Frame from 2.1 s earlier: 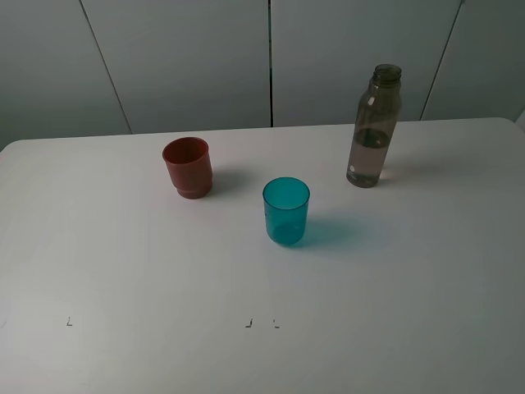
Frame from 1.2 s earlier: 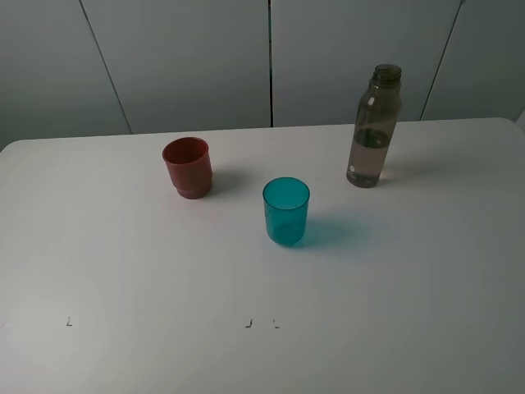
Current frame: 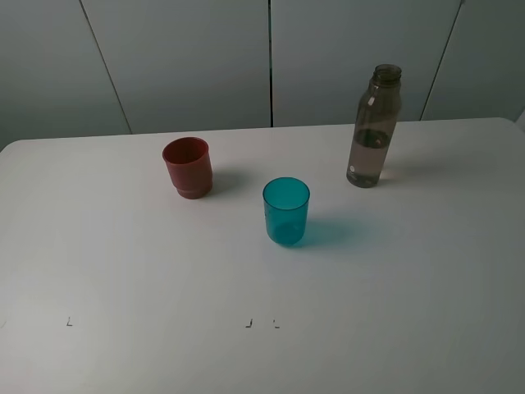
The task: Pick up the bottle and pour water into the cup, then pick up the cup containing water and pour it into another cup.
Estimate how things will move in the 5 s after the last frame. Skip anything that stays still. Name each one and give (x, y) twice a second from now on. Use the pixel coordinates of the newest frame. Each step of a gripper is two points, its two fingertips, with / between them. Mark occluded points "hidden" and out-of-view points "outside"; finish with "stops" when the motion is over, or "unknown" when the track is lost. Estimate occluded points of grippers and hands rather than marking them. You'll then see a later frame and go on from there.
black robot gripper: outside outside outside (406, 138)/(458, 132) (385, 164)/(437, 157) (376, 175)/(428, 166) (361, 168)/(413, 162) (355, 160)/(406, 156) (345, 147)/(397, 141) (340, 146)/(390, 139) (336, 140)/(386, 132)

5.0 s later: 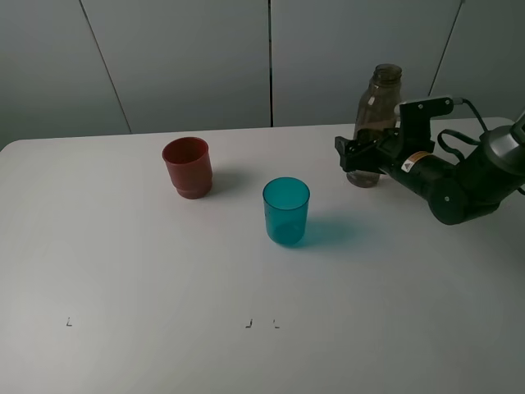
smoky transparent bottle: (374, 127) (374, 127) (374, 127) (375, 127) (372, 126) (372, 116) (372, 101) (360, 105) (351, 114) (346, 119) (341, 125)
black robot gripper: (336, 140)/(386, 132) (335, 138)/(386, 131) (335, 135)/(387, 129) (336, 135)/(385, 129) (340, 137)/(382, 131) (341, 128)/(382, 123) (340, 116)/(382, 109) (334, 125)/(373, 105) (334, 134)/(364, 105) (331, 140)/(358, 108) (327, 145)/(351, 111)

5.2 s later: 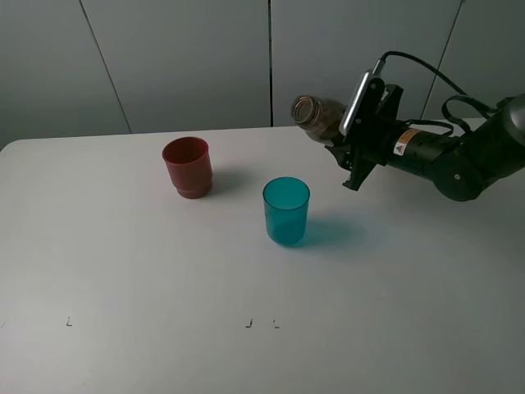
smoky transparent bottle: (340, 126) (337, 130) (342, 130) (341, 133) (340, 136) (340, 138) (340, 140) (339, 141) (339, 142) (336, 143) (335, 144)
black robot gripper: (326, 147)/(349, 112) (330, 149)/(345, 112) (335, 149)/(347, 109) (338, 151)/(344, 110) (341, 153)/(340, 110) (343, 154)/(337, 111) (345, 155)/(335, 112) (345, 155)/(333, 113) (346, 156)/(332, 114) (344, 156)/(329, 114) (344, 155)/(326, 114)

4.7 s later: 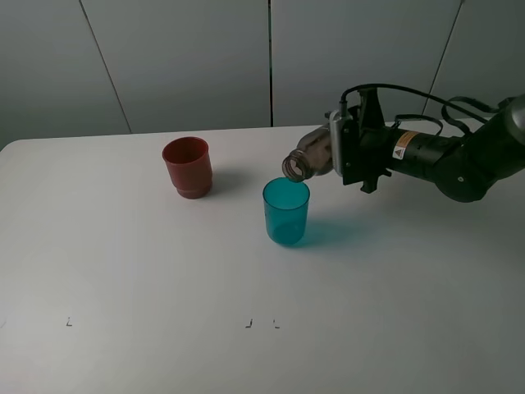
smoky transparent bottle: (335, 144) (335, 144) (335, 142) (336, 140) (336, 139) (336, 137) (336, 135) (336, 134) (337, 132) (337, 132) (334, 138)
black robot gripper: (343, 156)/(326, 114) (345, 155)/(326, 114) (346, 153)/(326, 112) (347, 151)/(327, 110) (348, 149)/(327, 108) (349, 146)/(327, 105) (350, 144)/(327, 103) (351, 141)/(327, 101) (352, 139)/(326, 100) (351, 139)/(325, 100) (344, 146)/(323, 105)

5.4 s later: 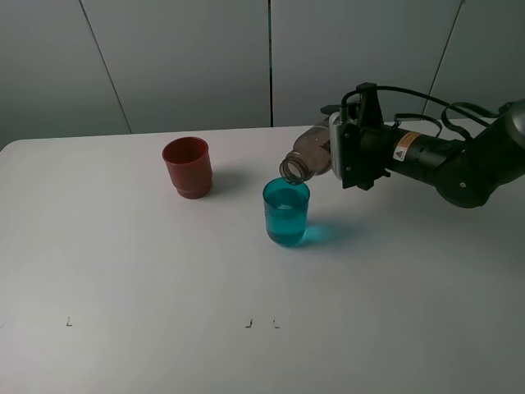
smoky transparent bottle: (331, 143) (334, 131) (351, 111) (386, 97) (392, 98) (391, 105) (390, 113) stops
black robot gripper: (339, 152)/(322, 109) (323, 149)/(339, 108) (326, 136)/(362, 107) (352, 118)/(395, 103) (358, 115)/(399, 106) (359, 119)/(398, 112) (359, 126)/(397, 119) (357, 129)/(398, 122) (354, 131)/(401, 123) (355, 139)/(406, 128) (359, 162)/(407, 144)

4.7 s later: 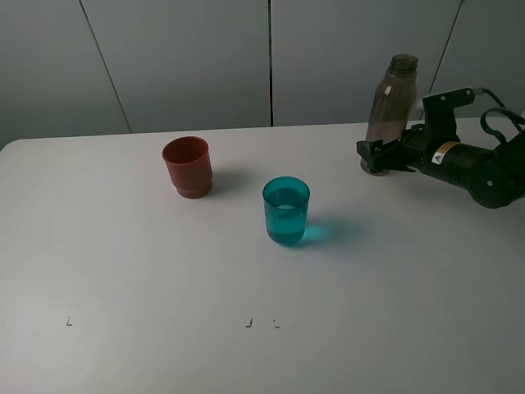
black robot gripper: (357, 144)/(408, 131) (357, 186)/(401, 161) (346, 219)/(382, 180) (326, 231)/(355, 186) (310, 231)/(333, 184) (302, 227)/(324, 179) (296, 226)/(320, 179) (291, 225)/(315, 179) (288, 228)/(311, 182) (285, 231)/(307, 184) (282, 234)/(302, 187)

